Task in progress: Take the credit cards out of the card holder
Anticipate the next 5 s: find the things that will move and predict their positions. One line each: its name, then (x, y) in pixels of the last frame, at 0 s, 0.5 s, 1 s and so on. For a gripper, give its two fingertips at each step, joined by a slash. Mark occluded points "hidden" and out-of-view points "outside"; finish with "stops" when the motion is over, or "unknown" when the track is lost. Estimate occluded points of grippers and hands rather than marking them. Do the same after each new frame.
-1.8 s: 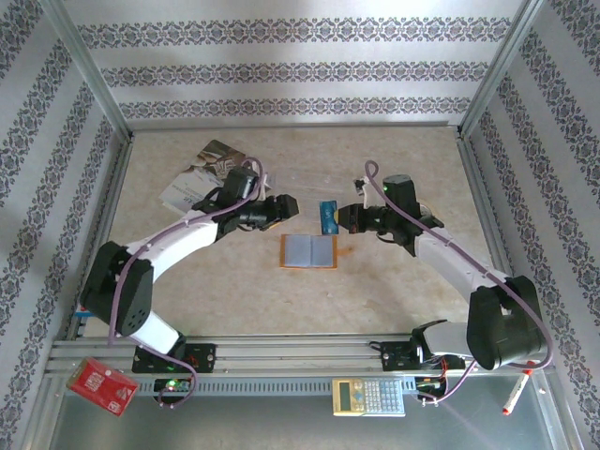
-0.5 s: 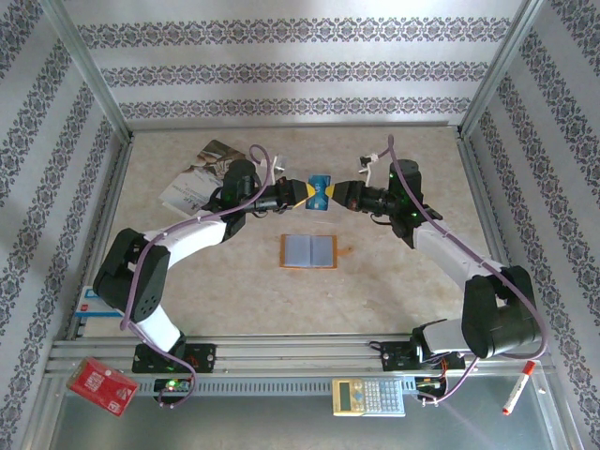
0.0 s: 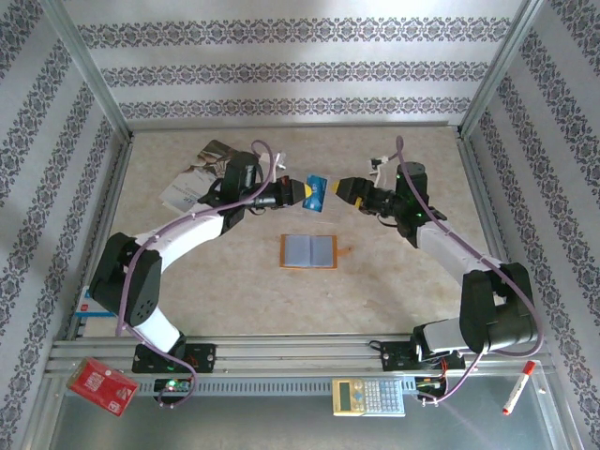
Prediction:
blue credit card: (315, 193) (297, 171) (295, 174) stops
robot's left gripper: (310, 192)/(310, 192) (293, 170)/(294, 170) (291, 177)/(291, 177) (291, 175)/(291, 176) (291, 171)/(291, 172) (292, 173)/(292, 175) (295, 155)/(295, 167) (278, 137)/(291, 158) (237, 172)/(270, 180) (232, 223)/(262, 217) (260, 238)/(275, 233)
robot's right gripper: (333, 188)/(341, 195) (348, 191)/(364, 201) (349, 193)/(368, 203) (351, 197)/(369, 207) (351, 198)/(369, 209) (351, 199)/(369, 210) (351, 200)/(369, 211) (344, 209)/(364, 220) (316, 236)/(342, 238) (302, 252)/(327, 248) (309, 256)/(328, 253)

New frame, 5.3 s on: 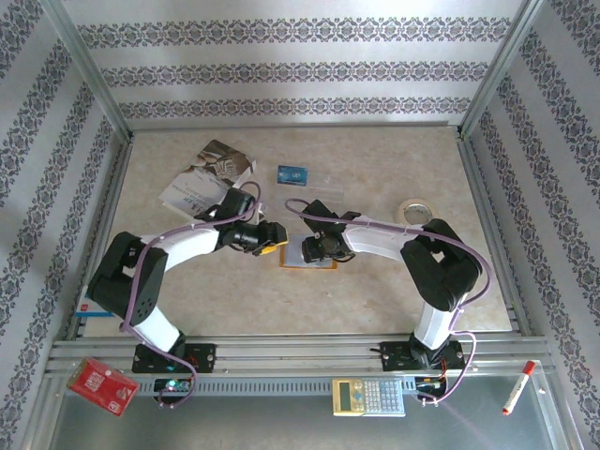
robot's left gripper: (276, 247)/(287, 242) (285, 255)/(292, 251) (289, 255)/(296, 250) (294, 253)/(300, 250) (296, 253)/(302, 250) (302, 254)/(309, 251) (304, 255)/(311, 253) (313, 256)/(320, 254) (316, 256)/(316, 255) stops
robot's right gripper: (311, 256)/(329, 253) (311, 255)/(328, 253) (311, 255)/(328, 252) (313, 254)/(330, 252) (320, 249)/(334, 251) (322, 237)/(333, 241) (333, 246)/(344, 251) (335, 245)/(345, 251) (333, 234)/(344, 238) (325, 249)/(333, 252) (321, 247)/(333, 251)

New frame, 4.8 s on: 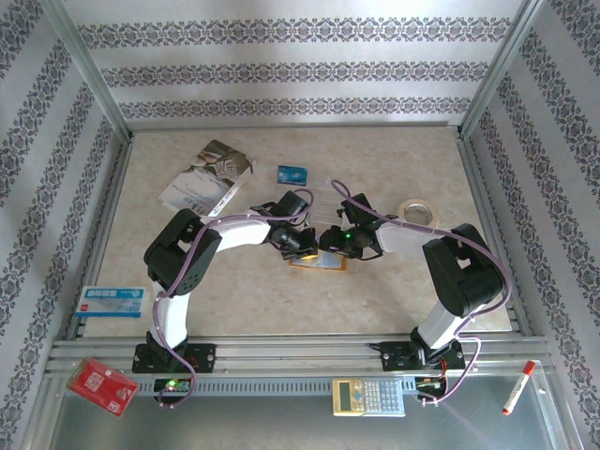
robot's left gripper: (315, 256)/(316, 256) (315, 257)/(315, 257) (314, 256)/(315, 256) (303, 249)/(311, 246) (315, 253)/(322, 249) (328, 252)/(335, 249) (305, 243)/(308, 241) (304, 248)/(305, 247) stops
robot's right gripper: (322, 248)/(332, 252) (322, 247)/(334, 251) (322, 248)/(332, 252) (325, 249)/(333, 252) (329, 243)/(336, 246) (350, 229)/(359, 233) (321, 243)/(326, 246) (318, 249)/(322, 251) (315, 247)/(320, 250) stops

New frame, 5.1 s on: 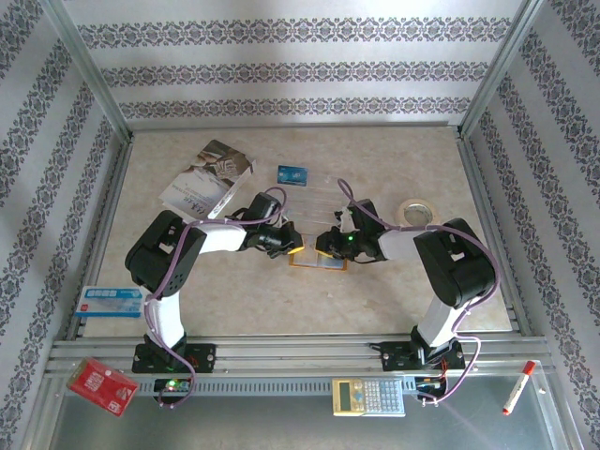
pale pink credit card: (306, 250) (305, 249) (305, 249) (305, 249) (305, 249) (305, 249) (305, 249) (306, 249) (309, 248) (322, 247) (326, 227)
robot's left gripper: (301, 249)/(302, 248) (301, 249)/(301, 249) (301, 249)/(301, 248) (300, 249)/(301, 248) (300, 250)/(301, 249) (300, 250)/(302, 249) (300, 249)/(301, 249) (299, 248)/(305, 242) (296, 248)/(301, 244) (295, 248)/(301, 243) (301, 223)/(310, 215)
robot's right gripper: (314, 249)/(317, 251) (315, 247)/(316, 248) (316, 247)/(317, 248) (318, 246)/(319, 246) (317, 251)/(320, 253) (316, 251)/(319, 253) (314, 250)/(316, 251) (316, 249)/(317, 249) (321, 249)/(321, 249) (331, 247)/(331, 248) (337, 227)/(337, 228)

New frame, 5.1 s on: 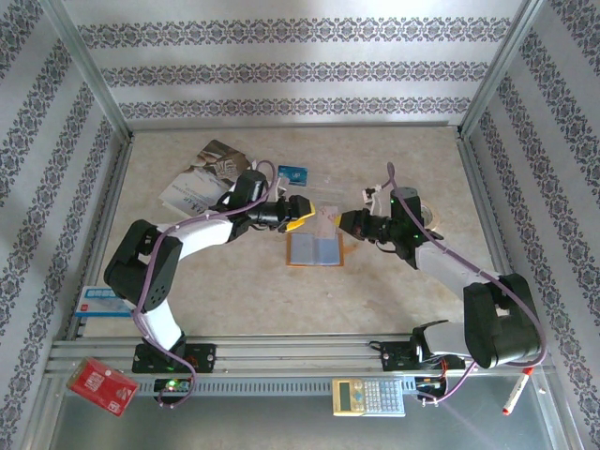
pale pink credit card: (326, 222) (322, 216) (322, 206) (322, 199) (323, 204) (336, 184) (333, 182) (329, 181) (326, 182) stops
robot's left gripper: (304, 221)/(315, 213) (317, 212)/(321, 208) (321, 200)/(321, 200) (317, 191)/(317, 191) (273, 204)/(288, 195) (238, 211)/(266, 203) (237, 213)/(265, 206) stops
robot's right gripper: (335, 222)/(335, 223) (330, 215)/(331, 215) (329, 208)/(332, 213) (323, 201)/(324, 202) (326, 207)/(326, 207) (343, 191)/(344, 191) (335, 184)/(336, 184) (335, 189)/(335, 188) (331, 188)/(332, 187) (330, 191)/(330, 190) (327, 192)/(328, 191)

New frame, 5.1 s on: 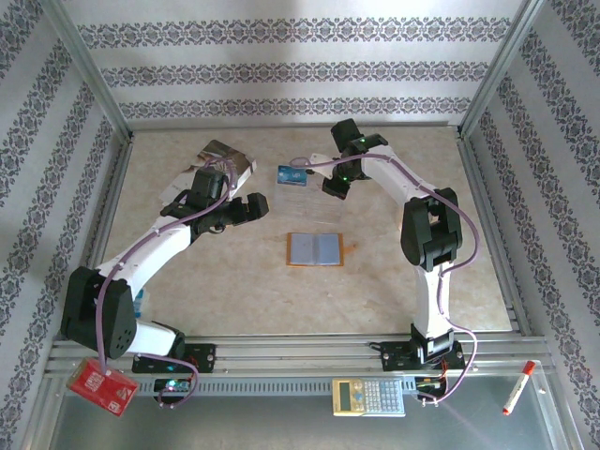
robot's right gripper: (327, 191)/(327, 190) (326, 190)/(328, 187) (328, 188)/(329, 186) (328, 187)/(329, 186) (329, 183)/(329, 182) (329, 182)/(329, 181) (327, 183)/(328, 183) (326, 190)/(326, 189) (326, 195)/(327, 191) (328, 184)/(330, 178) (323, 186)/(329, 181)

